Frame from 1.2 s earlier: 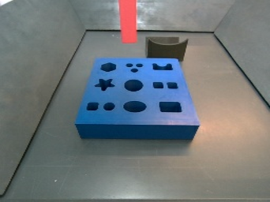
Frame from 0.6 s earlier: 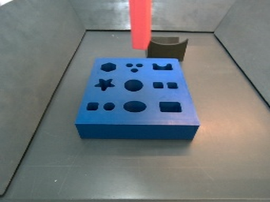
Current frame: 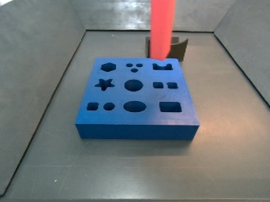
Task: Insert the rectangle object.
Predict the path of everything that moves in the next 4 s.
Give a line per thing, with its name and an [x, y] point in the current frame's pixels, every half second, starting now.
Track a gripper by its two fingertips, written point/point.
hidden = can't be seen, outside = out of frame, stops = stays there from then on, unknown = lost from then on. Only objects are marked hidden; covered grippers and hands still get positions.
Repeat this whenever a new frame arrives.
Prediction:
red rectangular peg: [163, 19] [174, 28] [169, 38] [165, 48] [168, 58] [177, 66] [179, 72] [176, 80] [173, 89]
gripper: outside outside [176, 20]/[161, 14] [166, 38]/[159, 29] [170, 52]/[167, 41] [178, 62]/[174, 50] [183, 64]/[178, 52] [179, 73]/[175, 61] [175, 88]/[171, 76]

